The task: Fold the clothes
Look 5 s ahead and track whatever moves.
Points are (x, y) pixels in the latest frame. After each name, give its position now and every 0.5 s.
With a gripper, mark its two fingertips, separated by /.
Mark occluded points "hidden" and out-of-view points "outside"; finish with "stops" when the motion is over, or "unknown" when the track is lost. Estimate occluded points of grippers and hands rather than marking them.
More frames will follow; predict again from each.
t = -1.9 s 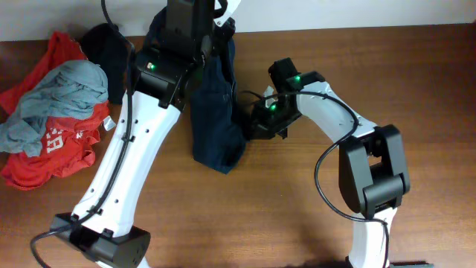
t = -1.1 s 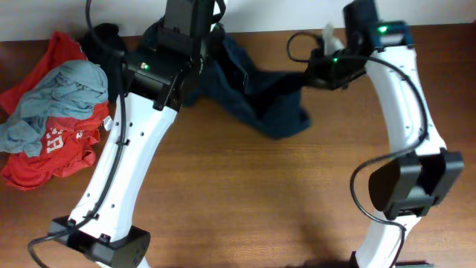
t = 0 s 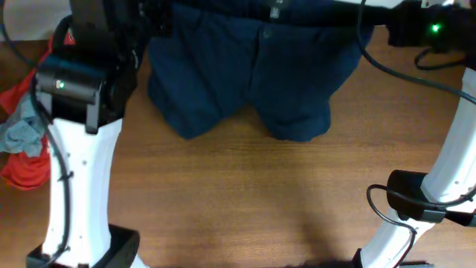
navy blue shorts: (254, 63) (277, 37) (286, 44) (282, 89) (273, 124) (262, 119) (259, 114) (259, 117) stops
robot's left gripper: outside outside outside (128, 22)/(128, 22) (135, 56)/(135, 56) (180, 40)/(180, 40) (203, 32)/(203, 32) (182, 36)/(217, 37) (186, 33)/(226, 36) (145, 30)/(193, 29) (113, 24)/(161, 16)
robot's right gripper: (384, 18)/(384, 18) outside (393, 2)/(393, 2) (426, 48)/(426, 48) (431, 74)/(431, 74) (371, 67)/(372, 67) (342, 49)/(343, 49) (326, 56)/(357, 61) (341, 97)/(365, 105) (330, 120)/(352, 126) (323, 153)/(343, 158)

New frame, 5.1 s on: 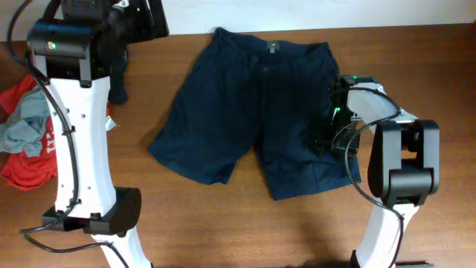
navy blue shorts: (259, 118) (244, 119) (236, 125) (236, 125) (236, 125) (236, 125) (264, 135) (287, 143) (285, 144) stops
robot's left gripper: (113, 20)/(161, 12) (114, 16)/(161, 7) (111, 24)/(153, 14) (136, 33)/(176, 25) (186, 37)/(226, 42) (191, 45)/(228, 50) (204, 54)/(239, 59) (214, 66)/(248, 73) (205, 71)/(239, 75) (208, 83)/(208, 83) (214, 95)/(214, 95)
robot's right gripper: (320, 156)/(340, 161) (291, 163)/(311, 164) (266, 179)/(287, 176) (300, 71)/(330, 80) (313, 70)/(338, 78) (320, 79)/(323, 80) (368, 98)/(368, 98) (383, 147)/(384, 147) (370, 148)/(370, 148) (354, 133)/(370, 143) (344, 128)/(375, 147)

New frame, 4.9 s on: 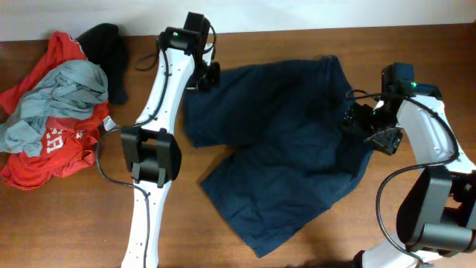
navy blue shorts: (283, 146) (283, 146) (283, 146) (281, 145) (278, 145) (276, 144) (276, 143) (275, 140) (269, 132) stops
robot's left gripper: (212, 90)/(212, 90) (229, 99)/(229, 99) (231, 84)/(231, 84) (215, 75)/(215, 75) (189, 75)/(199, 75) (168, 88)/(189, 85) (174, 97)/(187, 94) (187, 86)/(187, 86) (183, 62)/(187, 61) (167, 70)/(197, 67) (149, 65)/(186, 60)
robot's right gripper: (345, 128)/(375, 147) (344, 128)/(374, 147) (344, 129)/(374, 148) (344, 129)/(374, 148) (344, 130)/(374, 148) (344, 130)/(374, 148) (344, 132)/(374, 150) (344, 132)/(374, 150) (344, 128)/(374, 146) (349, 113)/(381, 129) (377, 106)/(420, 124)

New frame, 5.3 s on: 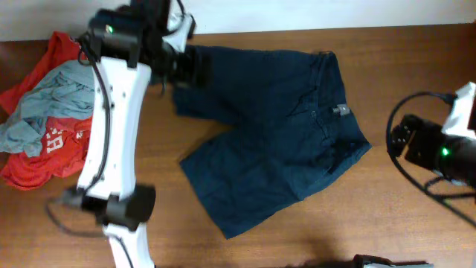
navy blue shorts: (268, 132) (268, 132) (268, 132) (268, 132) (264, 129) (259, 119) (257, 115) (257, 115) (256, 115) (258, 119) (263, 125)
robot's left gripper: (173, 76)/(212, 77) (161, 167)/(202, 157) (198, 199)/(227, 186) (213, 221)/(238, 209) (224, 208)/(224, 208) (192, 164)/(192, 164) (186, 153)/(186, 153) (185, 154)/(185, 154) (185, 154)/(185, 154) (183, 156)/(183, 156) (179, 178)/(186, 175)
robot's right gripper: (392, 132)/(440, 152) (394, 128)/(442, 147) (376, 122)/(419, 139) (376, 121)/(419, 138) (378, 118)/(421, 136) (367, 136)/(408, 152) (339, 151)/(367, 161) (335, 147)/(351, 152) (328, 155)/(337, 157) (345, 180)/(346, 180) (349, 181)/(350, 181)

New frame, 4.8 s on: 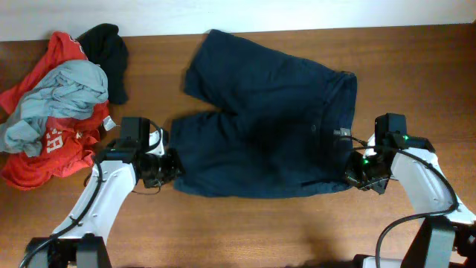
navy blue shorts: (263, 124) (263, 125) (263, 126) (263, 127) (265, 123) (269, 118) (275, 125) (271, 126) (272, 124) (276, 122) (279, 119)
robot's left gripper: (182, 171)/(184, 170) (174, 181)/(187, 176) (177, 195)/(190, 191) (179, 196)/(179, 196) (179, 192)/(179, 192) (171, 152)/(171, 152) (159, 145)/(159, 145) (166, 106)/(166, 106) (197, 72)/(197, 72) (202, 54)/(202, 54) (203, 64)/(203, 64)
robot's right gripper: (349, 182)/(349, 182) (349, 180)/(349, 180) (348, 180)/(348, 180) (348, 178)/(348, 179) (349, 176)/(350, 176) (362, 158)/(363, 159) (368, 171)/(369, 171) (371, 156)/(372, 156) (369, 143)/(369, 143) (393, 128)/(393, 128) (371, 125)/(378, 129)

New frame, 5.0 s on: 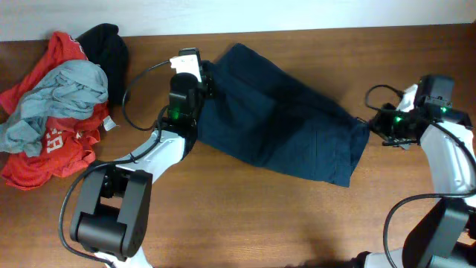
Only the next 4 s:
robot's right gripper: (371, 125)/(378, 129) (347, 123)/(356, 129) (344, 128)/(353, 134) (340, 128)/(347, 133) (344, 137)/(345, 137) (351, 124)/(351, 124) (355, 128)/(355, 129) (348, 138)/(349, 139) (344, 131)/(353, 134)

